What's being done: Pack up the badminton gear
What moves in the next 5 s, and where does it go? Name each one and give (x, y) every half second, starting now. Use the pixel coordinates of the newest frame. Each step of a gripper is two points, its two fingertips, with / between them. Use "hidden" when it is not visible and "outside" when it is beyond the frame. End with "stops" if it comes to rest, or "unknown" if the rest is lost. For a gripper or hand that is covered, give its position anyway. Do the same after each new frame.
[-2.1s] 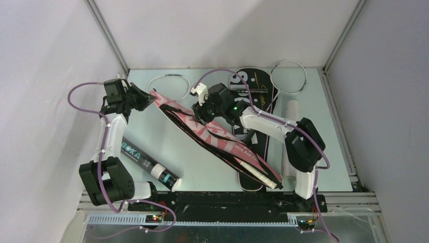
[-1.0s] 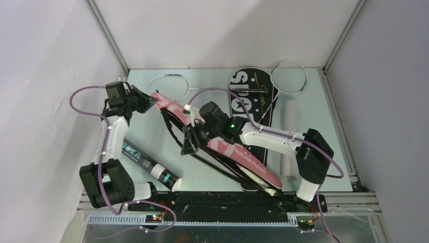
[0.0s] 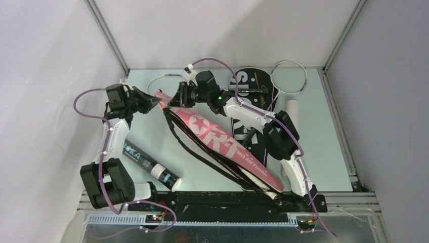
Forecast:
pink racket bag: (215, 142) (215, 142) (215, 142) (215, 142) (215, 142) (215, 142) (215, 142) (215, 142) (217, 143) (213, 142) (206, 139)
robot's left gripper: (160, 99)/(160, 99) (161, 99)/(161, 99) (161, 99)/(161, 99) (160, 99)/(160, 99) (160, 99)/(160, 99) (160, 98)/(160, 98) (160, 98)/(160, 98) (160, 98)/(160, 98) (163, 101)/(163, 101) (152, 99)/(152, 99) (144, 97)/(144, 97)
robot's right gripper: (168, 106)/(171, 105) (167, 107)/(169, 107) (169, 108)/(172, 108) (168, 109)/(170, 109) (169, 109)/(170, 109) (169, 109)/(169, 109) (169, 108)/(169, 108) (170, 110)/(170, 110) (182, 120)/(182, 120) (203, 132)/(203, 132) (203, 125)/(205, 123)

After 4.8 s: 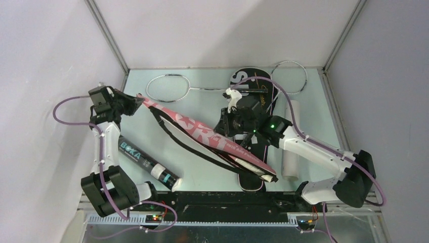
robot's right gripper: (214, 130)/(215, 130) (183, 123)/(188, 117) (171, 125)/(177, 118) (176, 124)/(176, 124) (183, 125)/(184, 124) (182, 131)/(185, 125) (178, 131)/(182, 123) (175, 128)/(177, 122) (174, 126)/(174, 126) (179, 124)/(179, 124) (198, 130)/(198, 130)

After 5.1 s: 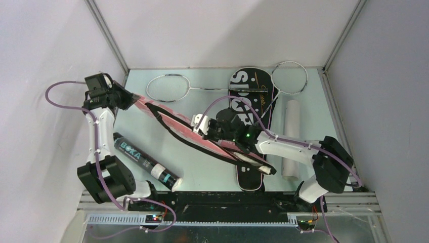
pink racket bag: (200, 134) (193, 127) (188, 122) (188, 119) (189, 119) (195, 118) (200, 119) stops
robot's left gripper: (138, 97)/(138, 97) (136, 99)/(136, 99) (131, 98)/(131, 98) (131, 100)/(131, 100) (131, 104)/(136, 99) (135, 100)/(151, 98) (190, 86)/(198, 102) (215, 98)/(217, 113) (205, 100)/(211, 115) (199, 108)/(206, 122) (197, 107)/(204, 121)
robot's right gripper: (201, 129)/(201, 129) (232, 130)/(232, 130) (254, 129)/(254, 129) (266, 126)/(266, 126) (263, 125)/(263, 125) (259, 120)/(259, 120) (256, 118)/(256, 118) (249, 119)/(254, 115) (238, 114)/(248, 108) (239, 125)/(245, 124) (240, 130)/(240, 130)

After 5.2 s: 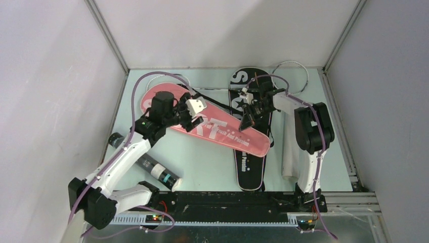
pink racket bag: (200, 119) (199, 117) (183, 117) (177, 117) stops
robot's left gripper: (195, 105)/(202, 120) (191, 95)/(198, 112) (197, 97)/(201, 117) (207, 110)/(209, 128) (207, 119)/(207, 119) (202, 115)/(202, 115) (200, 111)/(200, 111) stops
robot's right gripper: (240, 130)/(240, 130) (238, 127)/(238, 127) (235, 119)/(235, 119) (233, 114)/(233, 114) (233, 118)/(236, 111) (252, 104)/(262, 102) (248, 107)/(255, 106) (242, 102)/(250, 103) (239, 102)/(246, 103) (240, 101)/(242, 101) (246, 104)/(246, 104)

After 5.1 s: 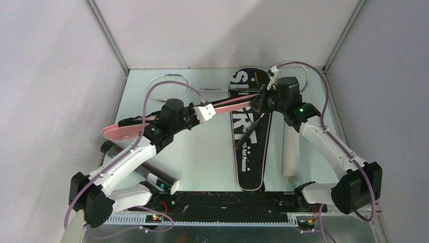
pink racket bag: (176, 117) (175, 119) (170, 121) (166, 124) (167, 133) (171, 132) (178, 128) (173, 124) (174, 119) stops
black shuttlecock tube: (141, 167) (140, 168) (137, 171) (134, 175) stops
robot's left gripper: (200, 111)/(200, 111) (200, 112)/(200, 112) (191, 109)/(191, 109) (191, 111)/(191, 111) (192, 124)/(192, 124) (193, 125)/(193, 125) (182, 91)/(191, 107) (152, 86)/(173, 87) (153, 106)/(170, 102) (165, 108)/(181, 106) (175, 113)/(191, 113)
robot's right gripper: (252, 104)/(252, 104) (263, 104)/(263, 104) (288, 103)/(288, 103) (275, 102)/(281, 103) (240, 115)/(253, 101) (220, 130)/(225, 114) (217, 135)/(217, 135) (205, 134)/(205, 134) (209, 121)/(218, 122) (256, 101)/(265, 106) (267, 107)/(273, 113)

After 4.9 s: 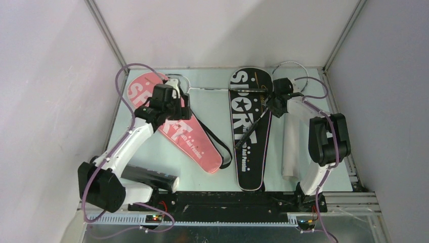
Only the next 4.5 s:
robot's left gripper: (175, 113)/(191, 113) (187, 113)/(203, 115) (227, 124)/(241, 132) (235, 129)/(247, 137) (243, 135)/(245, 136) (244, 135)/(246, 136) (248, 132)/(250, 133) (248, 131)/(250, 131) stops
robot's right gripper: (266, 106)/(273, 113) (265, 110)/(268, 113) (265, 112)/(265, 112) (260, 111)/(260, 111) (259, 110)/(259, 110) (255, 107)/(256, 108) (250, 104)/(250, 105) (251, 104)/(253, 108) (257, 106)/(260, 110) (260, 105)/(260, 105)

